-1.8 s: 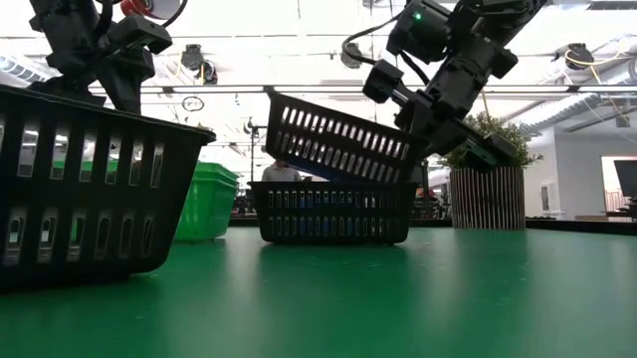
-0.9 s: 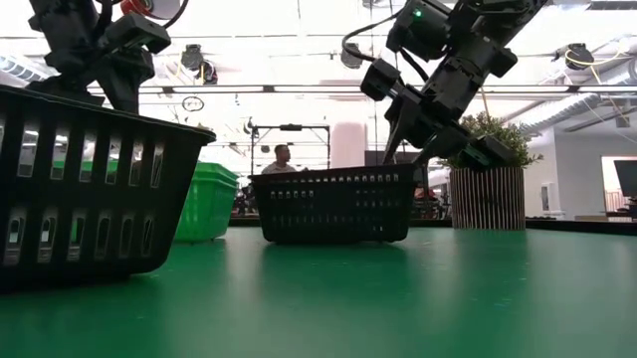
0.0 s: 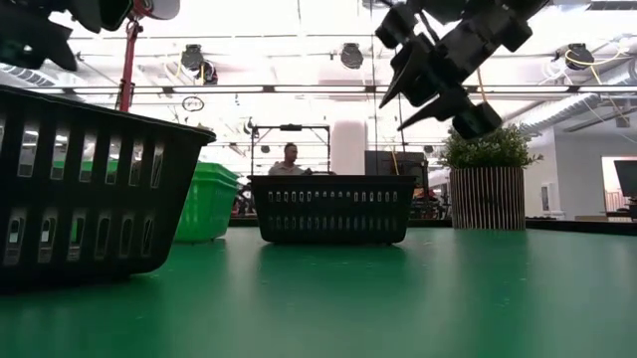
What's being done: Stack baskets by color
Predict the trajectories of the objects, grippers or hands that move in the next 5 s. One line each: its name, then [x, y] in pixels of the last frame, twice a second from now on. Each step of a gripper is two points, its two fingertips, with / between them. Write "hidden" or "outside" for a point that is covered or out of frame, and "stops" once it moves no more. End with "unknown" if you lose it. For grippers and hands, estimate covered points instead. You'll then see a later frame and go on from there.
black slotted basket: [80, 187] [80, 187] [80, 187] [96, 170] [183, 26] [271, 54] [295, 74] [307, 72] [320, 71] [331, 77] [339, 96]
robot's left gripper: [75, 72]/[97, 38] outside/[28, 86] outside/[1, 176] outside [135, 50]/[136, 48] [216, 65]/[217, 64] [248, 75]/[249, 74] [262, 89]/[263, 88] [272, 79]/[277, 75] [242, 55]/[268, 22] [222, 51]/[244, 21]
robot's right gripper: [390, 105]/[406, 123] [401, 66]/[412, 88] [413, 61]/[424, 84] [409, 51]/[421, 73] [379, 4]/[389, 26] outside/[389, 7] [368, 36]/[380, 55] [362, 62]/[375, 79] [377, 80]/[379, 83] [398, 81]/[399, 83] [404, 105]/[405, 106]

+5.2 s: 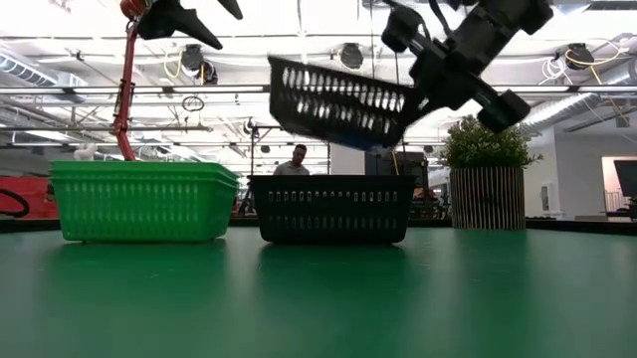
black slotted basket: [332, 208] [332, 208] [332, 208] [332, 208] [337, 208] [338, 208] [321, 208] stops
black slotted basket: [332, 213] [332, 213] [332, 213] [332, 213] [337, 213] [338, 213] [321, 213] stops
black slotted basket: [342, 103] [343, 116] [344, 129] [345, 142] [347, 155] [337, 194] [320, 200] stops
robot's left gripper: [223, 49]/[242, 21] [225, 44]/[238, 22] [226, 44]/[238, 22] [227, 46]/[238, 25] [227, 46]/[238, 25] [227, 46]/[238, 25] [225, 47]/[237, 26] [224, 41]/[230, 26] [232, 32]/[233, 29] [247, 12]/[247, 12] [211, 56]/[211, 55]
robot's right gripper: [408, 115]/[409, 116] [405, 129]/[406, 129] [410, 142]/[411, 142] [412, 147]/[414, 148] [411, 148]/[416, 151] [410, 146]/[427, 159] [402, 144]/[417, 157] [388, 90]/[394, 104] outside [474, 8]/[474, 8] [495, 55]/[495, 55]

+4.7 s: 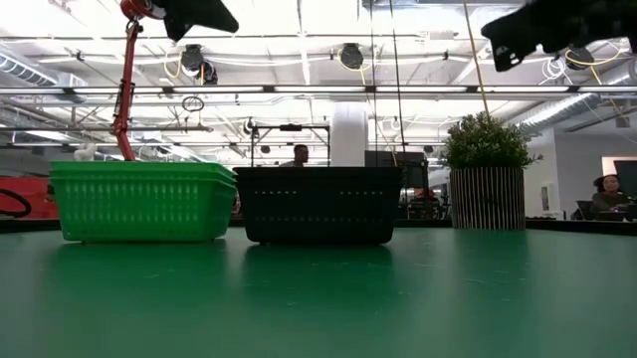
robot's left gripper: [240, 27]/[240, 26] [196, 69]/[196, 68] [185, 98]/[185, 98] [169, 88]/[169, 88] [158, 79]/[158, 79] [157, 78]/[157, 78] [157, 78]/[156, 78] [156, 78]/[156, 78] [153, 77]/[153, 77] [139, 65]/[139, 65] [138, 66]/[138, 66]
robot's right gripper: [484, 24]/[484, 24] [496, 72]/[496, 72] [490, 89]/[490, 89] [484, 82]/[484, 82] [480, 77]/[480, 77] [480, 82]/[480, 82] [486, 89]/[486, 89] [497, 99]/[497, 99] stops

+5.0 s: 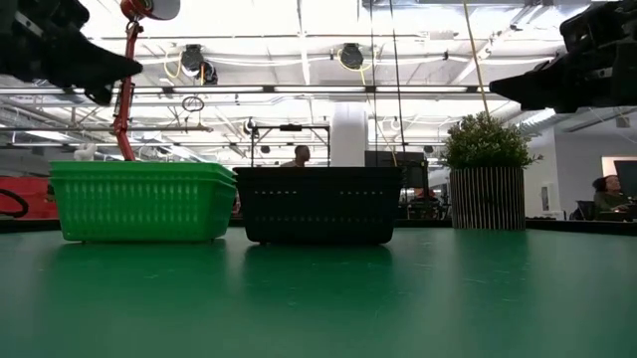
robot's left gripper: [138, 66]/[138, 66] [148, 74]/[148, 74] [150, 83]/[150, 83] stops

